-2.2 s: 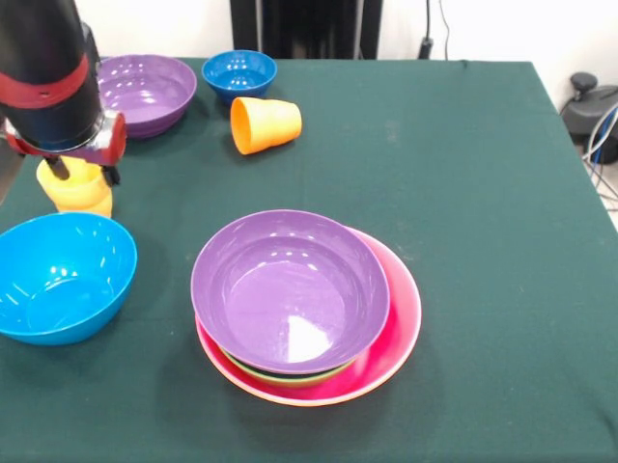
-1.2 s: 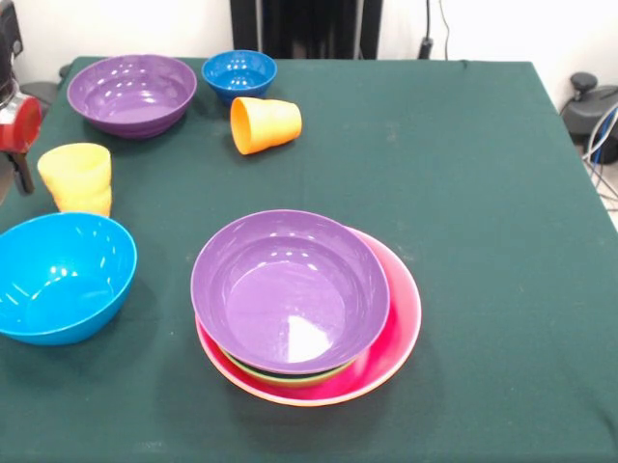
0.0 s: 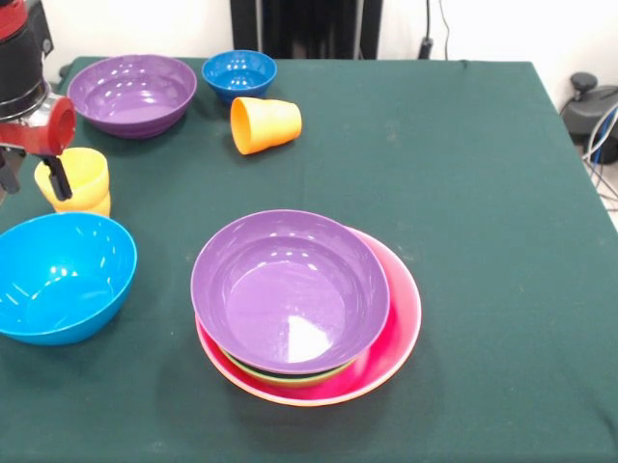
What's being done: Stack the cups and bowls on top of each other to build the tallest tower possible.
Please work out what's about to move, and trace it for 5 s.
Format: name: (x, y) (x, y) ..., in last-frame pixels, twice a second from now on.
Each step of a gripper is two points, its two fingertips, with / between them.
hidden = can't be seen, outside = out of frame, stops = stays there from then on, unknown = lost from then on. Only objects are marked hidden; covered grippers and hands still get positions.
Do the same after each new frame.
yellow cup: (75, 184) (75, 184) (75, 184) (75, 184) (75, 184) (77, 185) (78, 185) (77, 187) (73, 190) (67, 188) (69, 164)
gripper: (61, 198)/(23, 192) (70, 188)/(32, 182) (105, 167)/(67, 164) (120, 165)/(82, 162) (132, 181)/(96, 179) (138, 192)/(103, 190) (146, 196)/(112, 195) (144, 199)/(122, 199) (106, 199)/(106, 199) (99, 198)/(99, 198) (106, 171)/(106, 171)

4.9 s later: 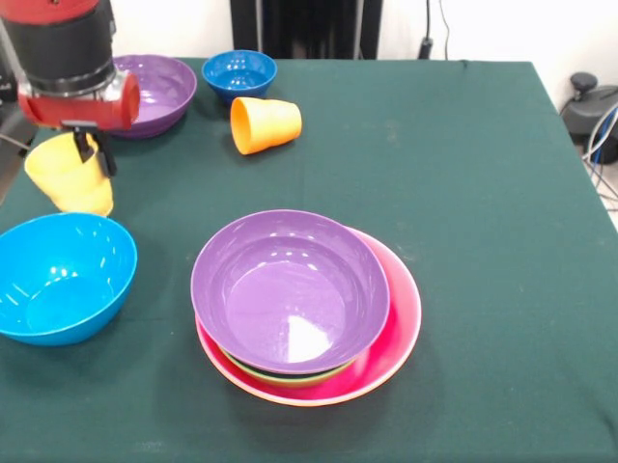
yellow cup: (71, 175) (97, 126) (145, 97) (182, 98) (179, 106) (157, 114) (143, 108) (156, 116) (171, 149) (205, 200) (263, 225)
gripper: (106, 175)/(106, 175) (125, 115)/(125, 115) (199, 90)/(199, 90) (230, 94)/(230, 94) (215, 111)/(215, 111) (199, 116)/(199, 116) (183, 108)/(183, 108) (202, 115)/(202, 115) (213, 141)/(213, 141) (253, 201)/(253, 201) (307, 230)/(307, 230)

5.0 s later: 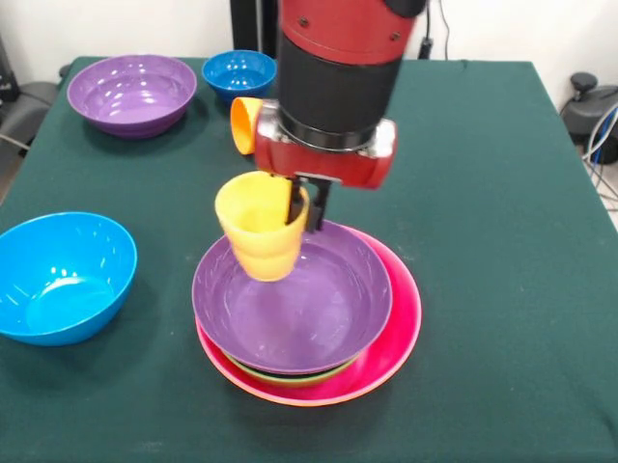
yellow cup: (263, 225) (292, 236) (296, 251) (291, 260) (283, 266) (272, 278) (264, 289) (261, 293) stops
gripper: (307, 230)/(307, 230) (332, 240)/(332, 240) (332, 266)/(332, 266) (326, 278)/(326, 278) (317, 286)/(317, 286) (306, 302)/(306, 302) (302, 317)/(294, 315) (315, 338)/(273, 323) (311, 330)/(269, 316) (308, 315)/(265, 300) (310, 294)/(264, 278)

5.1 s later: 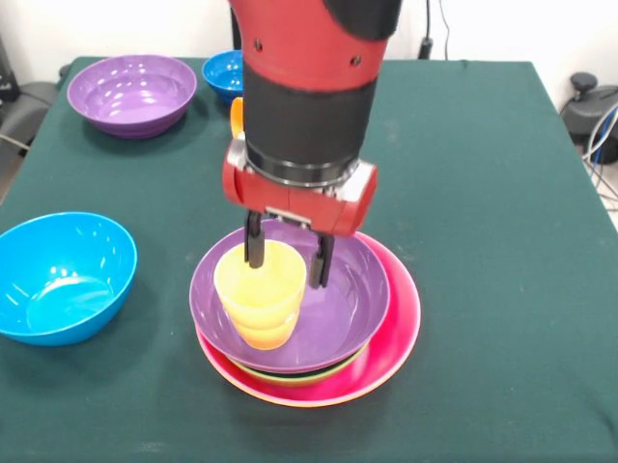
gripper: (311, 290)/(265, 274) (314, 250)/(266, 234) (284, 226)/(238, 210) (238, 189)/(197, 173) (199, 170)/(158, 154) (168, 163)/(126, 150) (137, 168)/(94, 155) (124, 192)/(81, 179) (169, 187)/(129, 176) (180, 190)/(144, 181) (168, 187)/(134, 178)

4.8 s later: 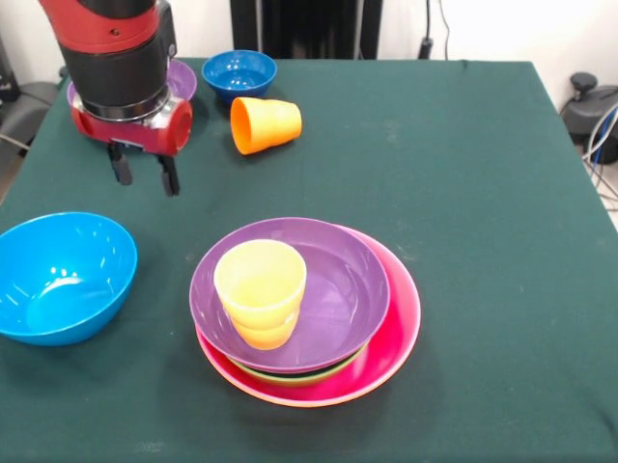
gripper: (169, 193)/(134, 184) (166, 160)/(131, 152) (165, 135)/(130, 127) (178, 123)/(144, 116) (177, 116)/(144, 109) (174, 112)/(141, 104) (175, 108)/(142, 101) (177, 111)/(146, 103) (184, 129)/(155, 122) (199, 137)/(171, 131) (199, 135)/(172, 129)

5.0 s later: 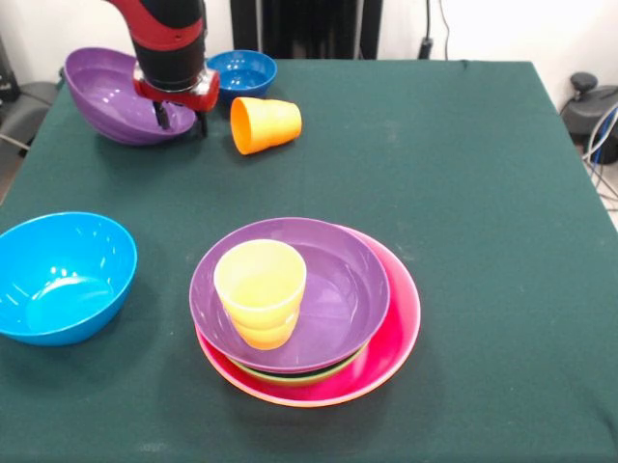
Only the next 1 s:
purple bowl: (129, 96) (120, 98) (110, 108)
gripper: (199, 135)/(172, 129) (190, 133)/(173, 129) (182, 128)/(171, 125)

